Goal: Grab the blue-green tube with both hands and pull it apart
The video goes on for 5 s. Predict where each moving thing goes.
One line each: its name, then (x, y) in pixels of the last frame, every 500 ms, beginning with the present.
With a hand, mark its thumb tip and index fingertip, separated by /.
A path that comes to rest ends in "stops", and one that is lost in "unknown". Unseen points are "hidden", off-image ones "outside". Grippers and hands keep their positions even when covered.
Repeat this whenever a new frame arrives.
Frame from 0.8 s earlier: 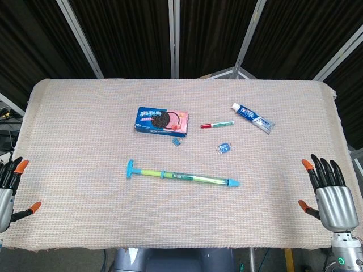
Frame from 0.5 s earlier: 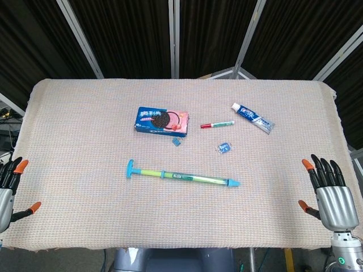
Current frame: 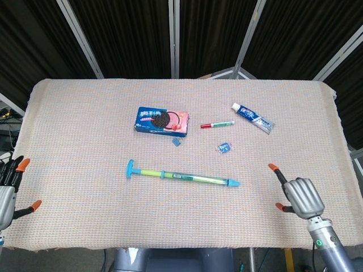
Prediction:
left robot hand: (41, 201)/(30, 159) (43, 200)/(34, 159) (45, 199)/(37, 158) (46, 199)/(38, 158) (49, 197)/(41, 156) (92, 188)/(92, 162) (128, 181)/(134, 167) (136, 183)/(141, 173) (137, 184)/(141, 176) (136, 184)/(140, 177) (133, 182)/(137, 175)
right robot hand: (276, 204)/(269, 165) (247, 197)/(240, 170) (221, 189)/(216, 175) (218, 187)/(214, 175) (216, 186)/(214, 178) (216, 185)/(214, 177) (216, 185)/(213, 176) (216, 184)/(213, 176) (216, 184)/(213, 175) (217, 183)/(214, 175) (218, 182)/(216, 174)

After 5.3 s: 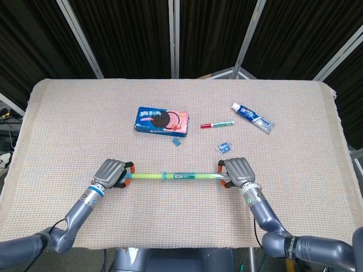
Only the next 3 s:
blue-green plunger tube: (180, 176) (180, 173) (180, 171) stops
left robot hand: (130, 180)/(133, 172) (120, 176)/(122, 170) (111, 174)/(114, 168) (106, 173)/(108, 166) (104, 172)/(106, 166) (103, 174)/(105, 160) (102, 178)/(107, 151)
right robot hand: (221, 181)/(220, 173) (229, 179)/(228, 170) (236, 176)/(235, 168) (244, 174)/(242, 165) (248, 173)/(248, 164) (251, 175)/(249, 156) (251, 180)/(247, 143)

